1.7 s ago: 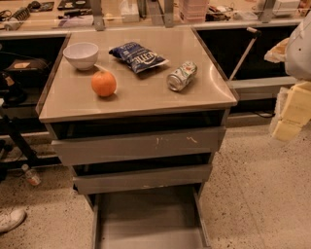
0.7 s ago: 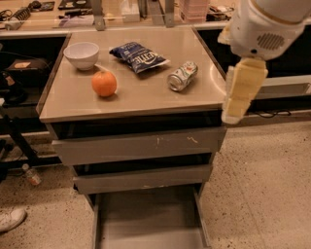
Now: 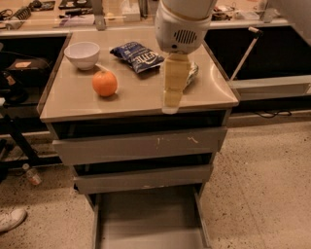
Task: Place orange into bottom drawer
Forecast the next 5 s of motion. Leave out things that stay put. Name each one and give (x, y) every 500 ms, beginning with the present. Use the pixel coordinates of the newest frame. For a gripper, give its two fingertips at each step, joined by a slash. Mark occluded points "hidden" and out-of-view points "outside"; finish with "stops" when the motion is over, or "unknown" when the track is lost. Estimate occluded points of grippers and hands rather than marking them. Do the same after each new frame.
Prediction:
robot gripper: (170, 110)/(169, 95) (151, 106)/(151, 92) (132, 102)/(133, 89) (117, 92)/(119, 80) (103, 83)/(104, 71) (101, 87)/(103, 75) (104, 89)/(105, 77) (109, 90)/(110, 78) (110, 91)/(111, 80) (110, 94)/(110, 82) (108, 98)/(109, 85)

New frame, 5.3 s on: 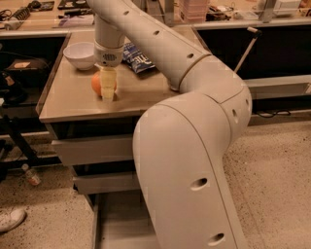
orange fruit: (104, 84) (104, 83) (104, 82) (105, 84) (111, 93) (116, 101) (119, 103) (124, 135) (129, 168) (130, 173) (138, 194)
robot gripper: (108, 100)/(108, 87) (106, 98)/(107, 86) (106, 96)/(107, 85) (108, 98)/(109, 88) (113, 107)/(114, 96) (118, 117)/(119, 104) (121, 119)/(121, 106) (124, 151)/(125, 138) (127, 183)/(129, 171) (128, 189)/(130, 177) (134, 209)/(136, 196)

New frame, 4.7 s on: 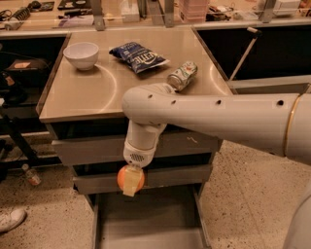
orange fruit: (131, 178) (141, 201) (143, 209) (144, 213) (155, 222) (156, 227) (148, 226) (140, 223) (141, 224) (141, 225) (141, 226)
robot gripper: (128, 195)/(130, 182) (137, 216)/(139, 204) (138, 223)/(140, 212) (139, 227)/(141, 215) (148, 233)/(150, 223) (149, 236)/(151, 227) (141, 234)/(143, 225) (132, 231)/(135, 222) stops

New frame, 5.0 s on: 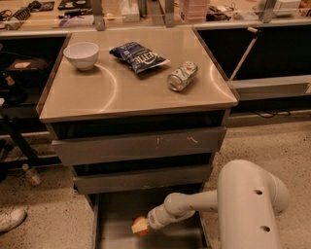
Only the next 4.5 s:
orange fruit: (141, 226) (139, 226) (136, 225) (134, 223) (135, 223) (135, 223) (135, 223) (131, 225) (117, 232) (108, 236)
robot gripper: (133, 230)/(135, 222) (130, 229)/(133, 221) (128, 229)/(130, 221) (126, 227)/(129, 219) (126, 226)/(129, 218) (127, 226)/(129, 218) (127, 226)/(129, 218) (126, 226)/(128, 217) (123, 225)/(125, 216) (121, 225)/(123, 215)

